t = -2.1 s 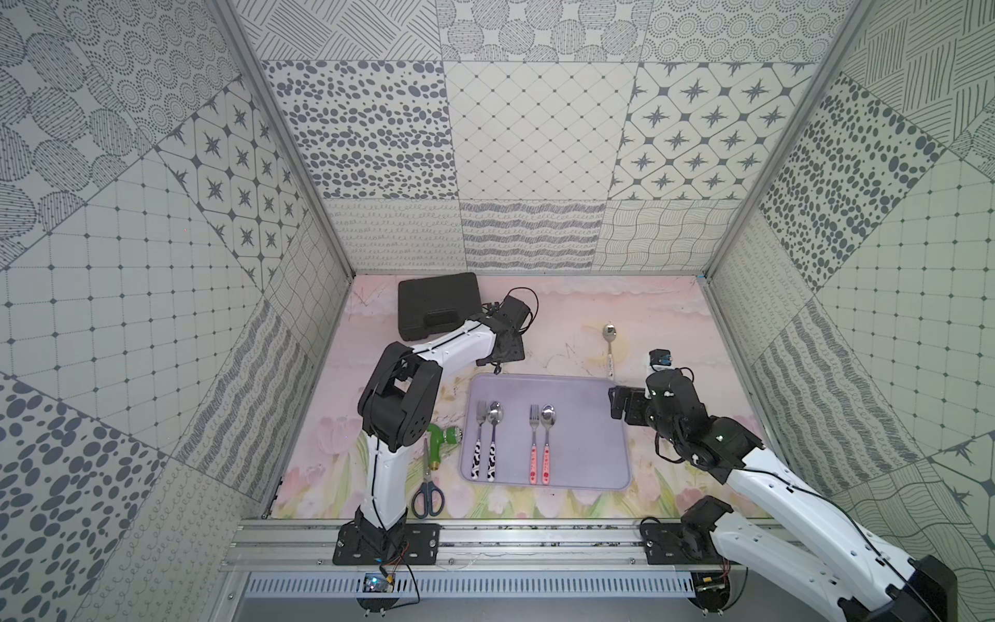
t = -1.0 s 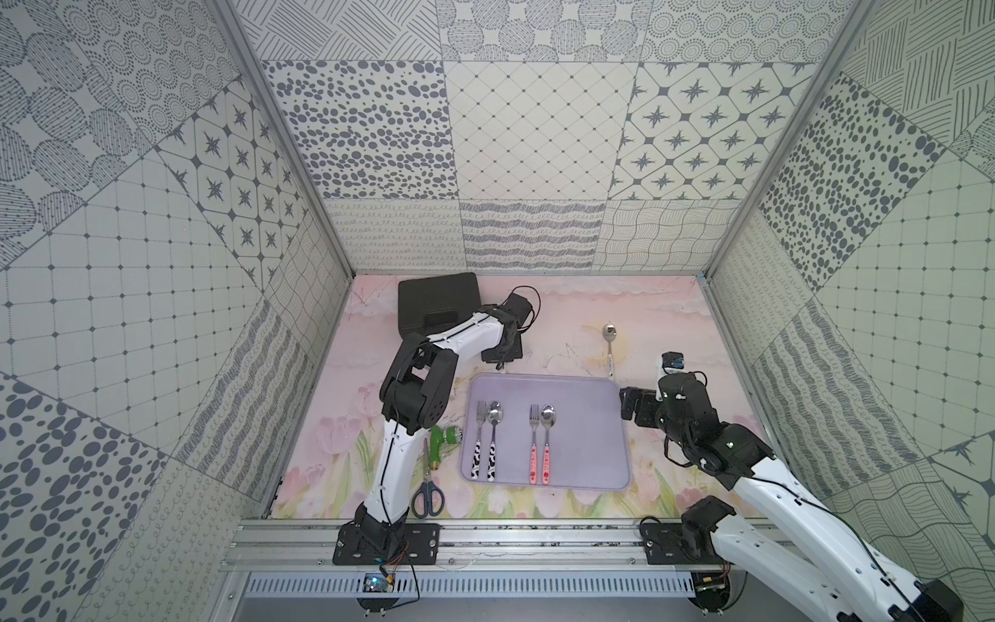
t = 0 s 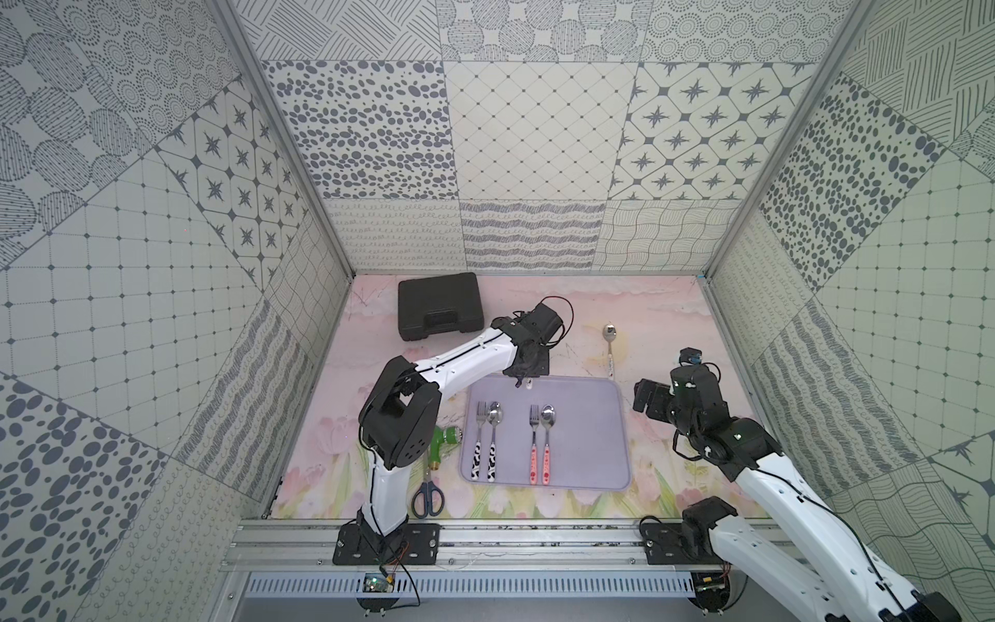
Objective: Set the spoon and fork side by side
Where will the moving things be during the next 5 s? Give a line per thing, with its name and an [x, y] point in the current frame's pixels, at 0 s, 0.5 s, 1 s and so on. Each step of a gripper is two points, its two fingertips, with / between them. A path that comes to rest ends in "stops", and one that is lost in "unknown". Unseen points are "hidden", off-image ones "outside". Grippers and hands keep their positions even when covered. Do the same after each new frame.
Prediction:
white-handled fork: [529, 356] [547, 388] [565, 419] [571, 442] hidden hidden hidden [583, 446] stops
robot's left gripper: [529, 369]/[534, 370] [547, 403]/[552, 404] [567, 436]/[573, 437] [571, 458]/[577, 458] [570, 466]/[575, 466] [579, 464]/[585, 464] [581, 464]/[590, 465] [578, 465]/[599, 467] [572, 442]/[598, 447] [522, 409]/[551, 412] [482, 399]/[516, 399]
robot's right gripper: [636, 386]/[676, 396] [649, 385]/[689, 399] [649, 385]/[689, 399] [649, 385]/[688, 400] [647, 385]/[685, 400] [647, 385]/[685, 400] [647, 385]/[685, 400] [641, 384]/[678, 398] [626, 378]/[655, 388] [611, 364]/[636, 370] [605, 363]/[623, 366]

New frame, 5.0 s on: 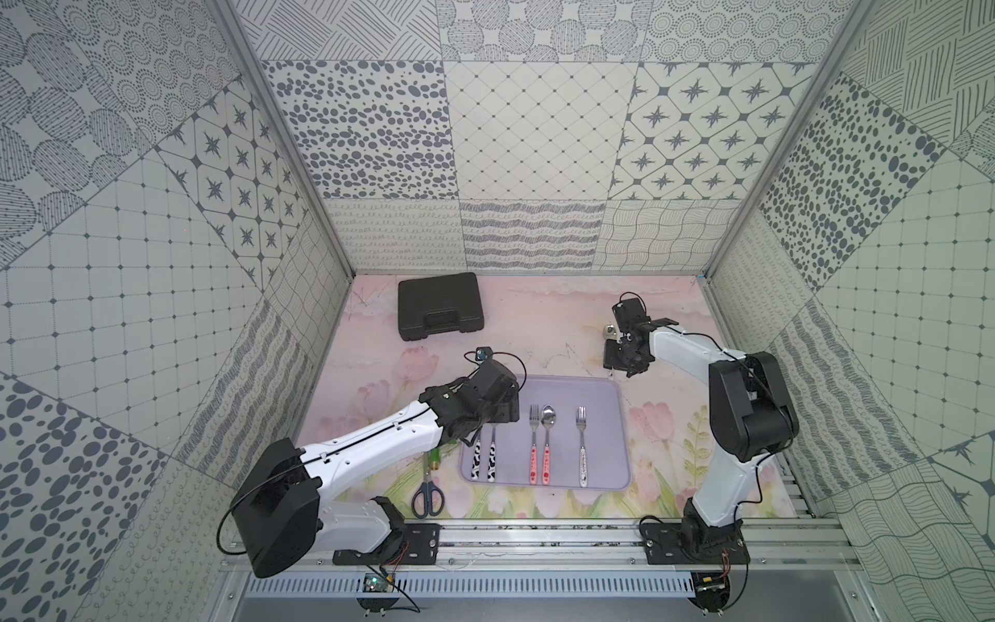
white-handled spoon: [611, 351] [611, 351] [613, 352] [615, 353] [611, 371] [606, 414] [609, 442] [605, 447] [601, 448] stops
robot's left gripper: [481, 399]/[515, 399] [472, 397]/[507, 396] [468, 396]/[503, 394] [463, 394]/[499, 392] [461, 393]/[497, 391] stops
robot's right gripper: [605, 363]/[622, 366] [605, 362]/[615, 363] [607, 360]/[612, 361] [615, 345]/[619, 346] [608, 380]/[614, 380] [601, 423]/[607, 423] [606, 452]/[611, 452] [601, 462]/[606, 463] [598, 459]/[604, 460] [593, 457]/[598, 457] [591, 457]/[596, 458]

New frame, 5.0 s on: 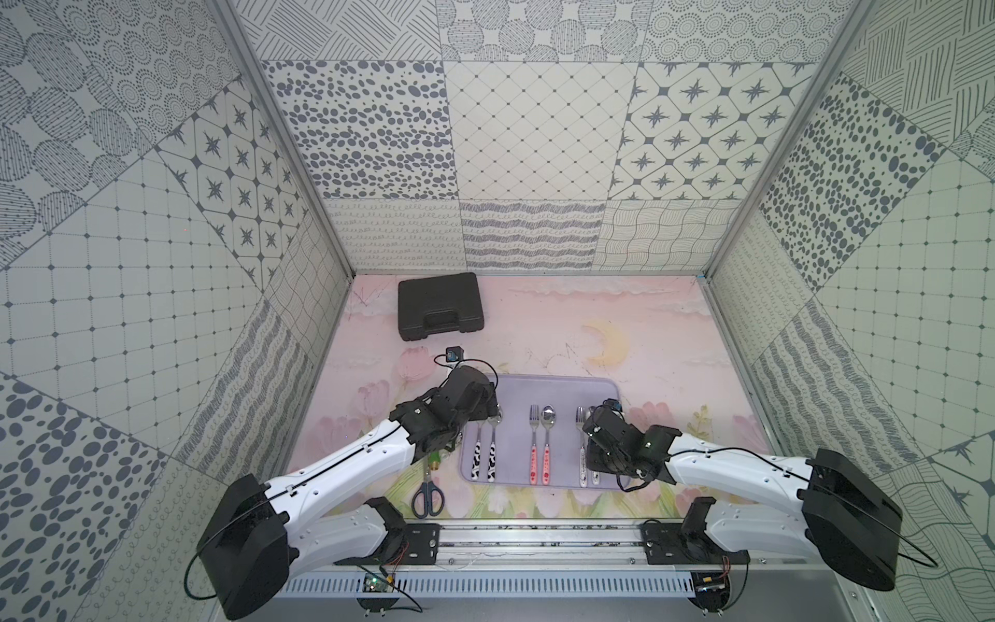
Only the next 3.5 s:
robot's left gripper: [454, 392]/[491, 389] [454, 392]/[491, 389] [454, 392]/[491, 389] [453, 392]/[490, 388] [441, 390]/[482, 385] [401, 378]/[444, 370] [392, 383]/[431, 379] [401, 370]/[437, 368]
robot's right gripper: [590, 457]/[596, 458] [590, 460]/[595, 461] [590, 461]/[599, 462] [596, 458]/[615, 461] [614, 400]/[652, 410] [658, 360]/[697, 375] [661, 358]/[699, 369] [639, 349]/[675, 352]

